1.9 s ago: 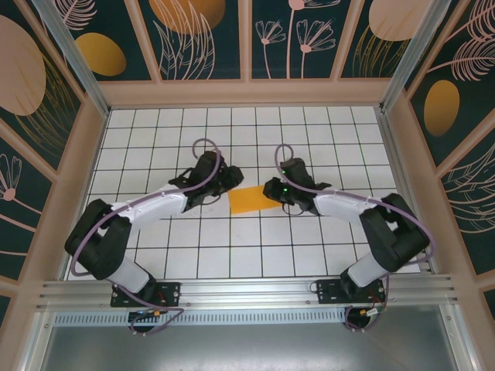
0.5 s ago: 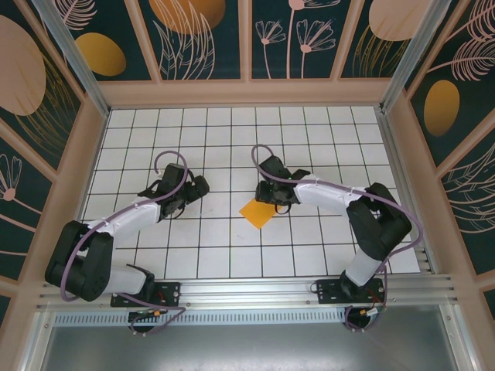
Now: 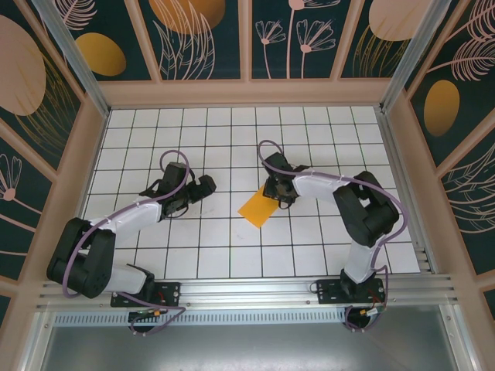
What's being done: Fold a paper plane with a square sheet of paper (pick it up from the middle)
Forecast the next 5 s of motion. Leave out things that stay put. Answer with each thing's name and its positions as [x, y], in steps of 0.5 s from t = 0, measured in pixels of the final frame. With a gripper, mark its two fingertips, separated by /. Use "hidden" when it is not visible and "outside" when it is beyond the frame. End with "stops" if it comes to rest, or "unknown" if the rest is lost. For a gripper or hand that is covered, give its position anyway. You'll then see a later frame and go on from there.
orange folded paper: [265, 202] [248, 197] stops
robot's left gripper: [189, 197]/[210, 186] [204, 203]/[220, 195] [206, 204]/[218, 196] [202, 204]/[215, 195] [213, 207]/[226, 199] [223, 212]/[235, 204] [228, 213]/[240, 205] [236, 210]/[245, 204] [241, 206]/[249, 200] [243, 203]/[249, 199] [245, 203]/[248, 201]
robot's right gripper: [270, 192]/[283, 196] [250, 185]/[262, 187] [234, 200]/[241, 200] [238, 213]/[243, 212] [249, 202]/[258, 202] [252, 196]/[261, 198] [255, 197]/[263, 200] [255, 197]/[263, 199] [256, 197]/[262, 199] [258, 190]/[264, 193] [255, 200]/[262, 203]

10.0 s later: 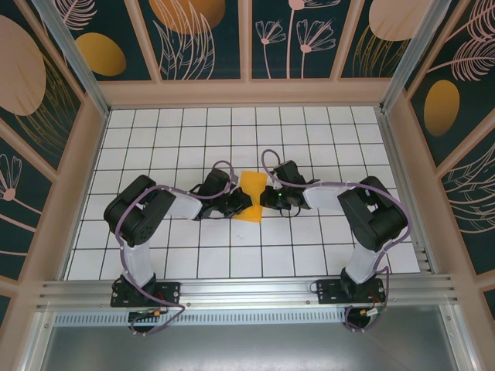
robot's left gripper: [252, 205]/[253, 204] [250, 204]/[251, 204] [249, 204]/[250, 203] [249, 204]/[249, 203] [249, 203]/[249, 203] [249, 203]/[249, 203] [247, 203]/[247, 202] [243, 200]/[244, 200] [233, 192]/[234, 192] [231, 180]/[232, 180] [246, 199]/[247, 199]
robot's right gripper: [262, 202]/[263, 202] [263, 198]/[266, 198] [256, 205]/[257, 205] [253, 214]/[254, 214] [256, 217]/[256, 217] stops

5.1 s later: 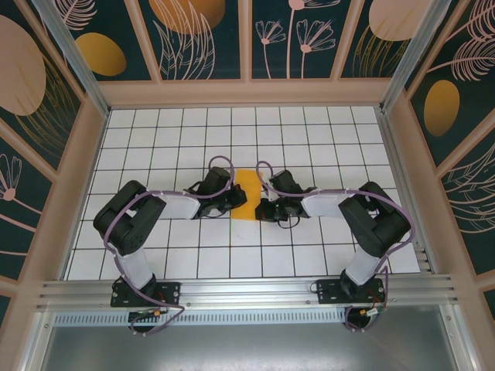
robot's left gripper: [245, 198]/[246, 198] [243, 198]/[243, 198] [243, 198]/[244, 198] [243, 198]/[244, 198] [244, 198]/[244, 198] [243, 196]/[246, 194] [234, 198]/[241, 194] [236, 197]/[243, 193] [240, 200]/[247, 196] [246, 197]/[252, 193] [250, 192]/[250, 192]
robot's right gripper: [257, 217]/[257, 217] [258, 218]/[258, 218] [249, 207]/[249, 207] [250, 208]/[250, 208] [258, 218]/[259, 218] [265, 197]/[271, 199] [259, 192]/[268, 194] [258, 194]/[259, 194] [261, 194]/[262, 194] [263, 193]/[264, 194] [274, 177]/[286, 182]

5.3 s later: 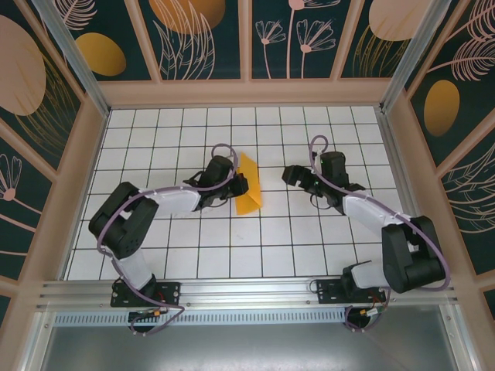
orange folded paper: [247, 185] [212, 156] [211, 166] [228, 171] [234, 176] [234, 177] [233, 180] [245, 195] [247, 196] stops
robot's left gripper: [246, 185]/[246, 185] [219, 156]/[220, 156] [218, 173]/[218, 173] [231, 179]/[239, 183] [231, 157]/[259, 160] [185, 186]/[210, 176] [172, 194]/[194, 180] [173, 194]/[195, 180] [206, 186]/[215, 181] [236, 184]/[243, 181] [239, 186]/[245, 183]
robot's right gripper: [285, 174]/[302, 180] [293, 175]/[314, 183] [302, 174]/[322, 185] [305, 173]/[325, 185] [300, 173]/[319, 183] [243, 174]/[256, 176] [215, 178]/[227, 180] [226, 199]/[237, 197] [255, 189]/[267, 190] [263, 203]/[273, 209] [258, 211]/[268, 217]

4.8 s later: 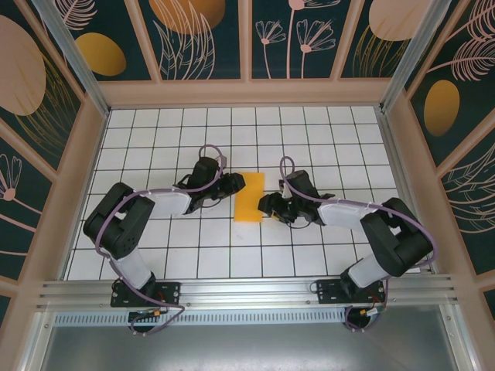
robot's left gripper: [239, 185]/[245, 182] [239, 186]/[245, 183] [242, 185]/[247, 182] [245, 191]/[250, 189] [245, 195]/[248, 193] [245, 195]/[248, 193] [242, 184]/[245, 182] [241, 190]/[243, 189] stops
robot's right gripper: [259, 208]/[268, 213] [253, 214]/[261, 218] [262, 215]/[262, 216] [266, 219]/[269, 221] [266, 217]/[266, 217] [256, 206]/[256, 207] [255, 205]/[255, 205] [254, 205]/[255, 206] stops

